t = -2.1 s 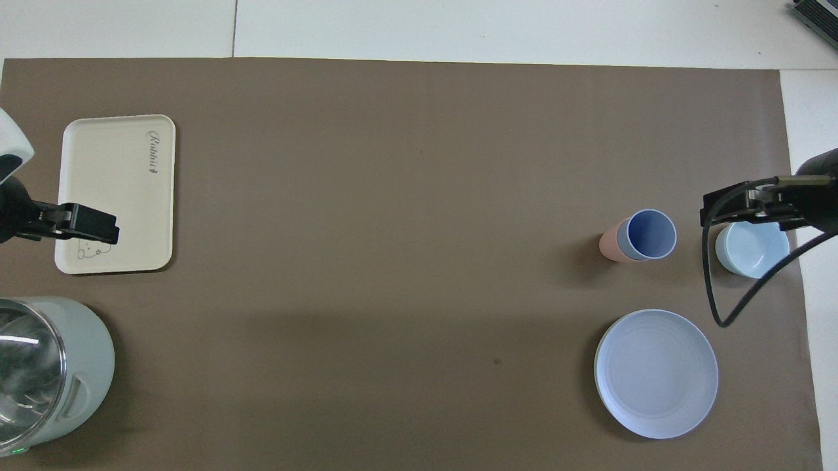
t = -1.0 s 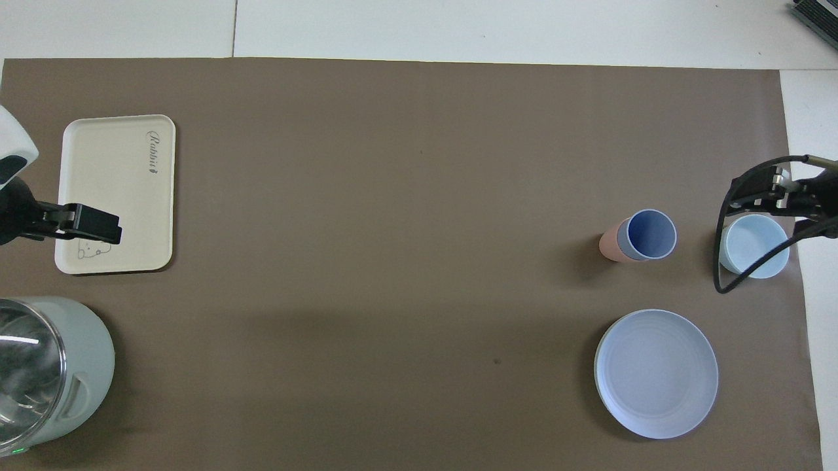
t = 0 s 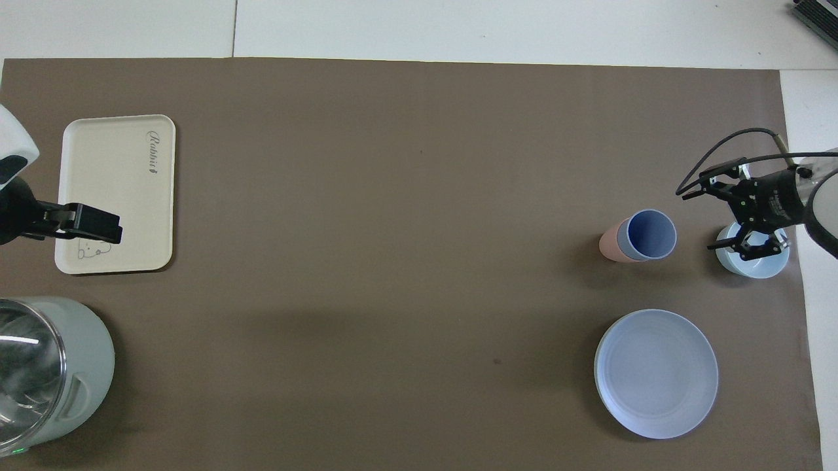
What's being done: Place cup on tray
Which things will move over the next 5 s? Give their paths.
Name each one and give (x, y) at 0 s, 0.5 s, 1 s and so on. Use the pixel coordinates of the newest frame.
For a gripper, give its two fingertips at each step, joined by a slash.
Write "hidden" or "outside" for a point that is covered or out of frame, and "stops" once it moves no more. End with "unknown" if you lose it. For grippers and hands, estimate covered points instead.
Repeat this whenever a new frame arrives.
blue cup: (642, 237) (642, 237) (642, 237) (641, 237) (633, 239) (593, 242) (532, 234) (468, 227) (432, 224) stops
pink cup: (630, 241) (630, 241) (630, 241) (629, 241) (621, 241) (583, 244) (527, 237) (468, 232) (434, 229) stops
robot's left gripper: (113, 234)/(41, 231) (115, 235)/(44, 232) (118, 236)/(48, 233) (120, 236)/(49, 233) (123, 236)/(53, 233) (134, 233)/(65, 231) (248, 208)/(184, 227) (396, 210)/(338, 243) (415, 196)/(367, 226) (425, 211)/(392, 230) (407, 222)/(404, 224)
robot's right gripper: (713, 244)/(688, 198) (684, 244)/(667, 200) (654, 254)/(642, 211) (632, 260)/(623, 217) (614, 264)/(606, 225) (577, 267)/(567, 227) (518, 264)/(509, 221) (447, 257)/(447, 211) (428, 261)/(428, 213) (429, 259)/(428, 212) (431, 251)/(433, 203)

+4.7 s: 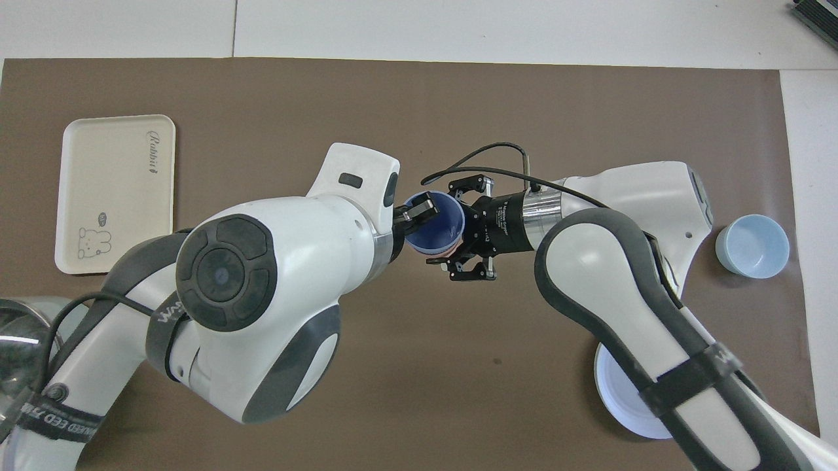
blue cup: (431, 224) (428, 214) (383, 191) (249, 170) (136, 168) (101, 187) (102, 190) stops
pink cup: (433, 229) (435, 225) (460, 206) (526, 190) (587, 189) (611, 205) (615, 209) stops
robot's left gripper: (413, 218)/(403, 224) (405, 219)/(401, 221) (359, 203)/(355, 206) (194, 162)/(190, 164) (83, 172)/(81, 173) (62, 186)/(59, 186) (83, 184)/(72, 186) (92, 178)/(41, 176) (118, 203)/(59, 194) (162, 228)/(98, 222) (120, 238)/(46, 233)
robot's right gripper: (430, 254)/(431, 206) (431, 251)/(432, 203) (444, 238)/(447, 191) (509, 213)/(517, 168) (583, 218)/(590, 177) (601, 229)/(605, 192) (600, 230)/(603, 192) (605, 234)/(608, 191) (641, 236)/(641, 190) (696, 242)/(668, 204) (708, 256)/(657, 240)

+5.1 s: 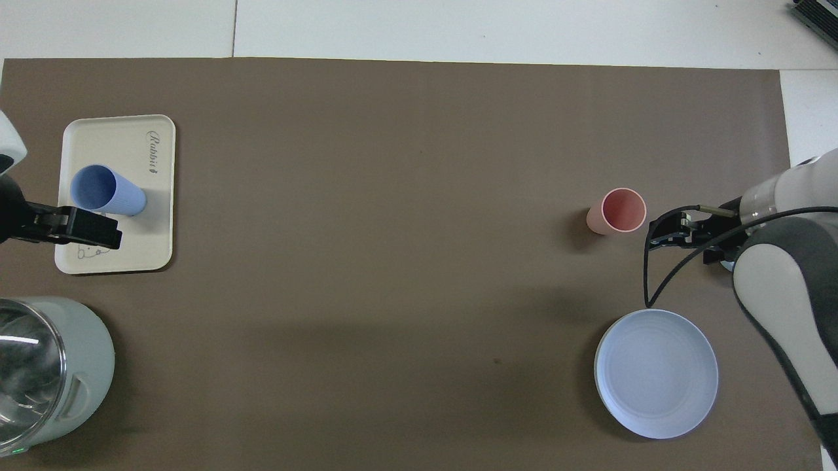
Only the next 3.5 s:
robot's right gripper: (704, 257)/(650, 244) (713, 241)/(649, 236) (756, 209)/(681, 206) (767, 207)/(692, 202) (780, 206)/(705, 199) (818, 216)/(740, 206) (816, 217)/(739, 211) (809, 220)/(732, 214)

